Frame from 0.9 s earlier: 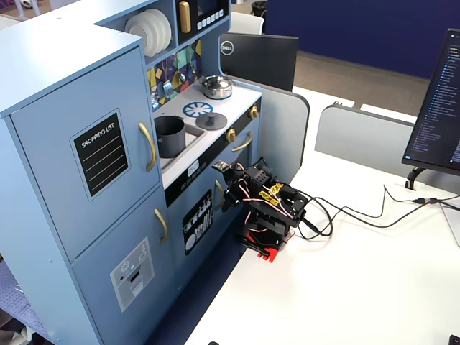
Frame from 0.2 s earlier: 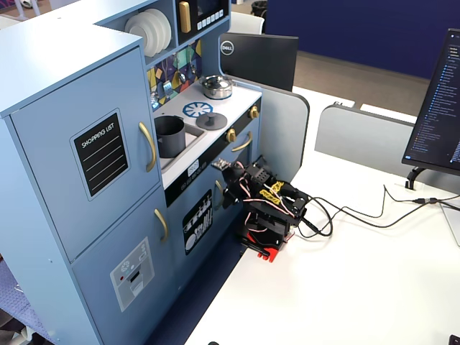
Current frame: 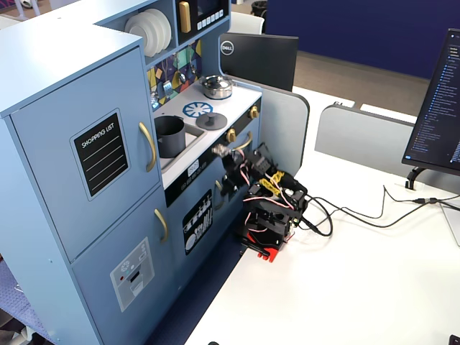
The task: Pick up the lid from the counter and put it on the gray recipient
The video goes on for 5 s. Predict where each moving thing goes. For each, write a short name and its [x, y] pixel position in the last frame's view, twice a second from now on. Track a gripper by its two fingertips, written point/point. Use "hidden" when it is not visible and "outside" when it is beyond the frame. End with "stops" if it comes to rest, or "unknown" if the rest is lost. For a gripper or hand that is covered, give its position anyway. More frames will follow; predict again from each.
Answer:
gray round lid: [211, 121] [211, 121] [211, 121] [211, 121] [211, 122] [211, 122] [211, 121] [188, 99] [173, 111] [168, 119] [169, 122]
black robot gripper: [221, 196]/[223, 194] [213, 142]/[216, 139] [206, 125]/[210, 122] [204, 121]/[210, 117] [201, 119]/[211, 114] [200, 120]/[211, 114] [203, 118]/[208, 114] [183, 96]/[188, 93] [168, 107]/[172, 103] [162, 115]/[166, 111] [161, 119]/[167, 114]

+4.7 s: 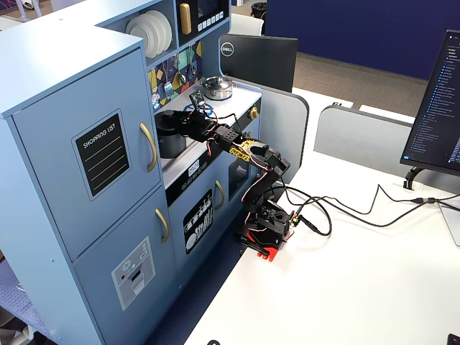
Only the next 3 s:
black robot gripper: [162, 117]/[166, 113] [161, 119]/[167, 114] [168, 129]/[174, 124] [185, 150]/[190, 146] [203, 171]/[207, 168] [215, 190]/[218, 188] [220, 206]/[222, 205]

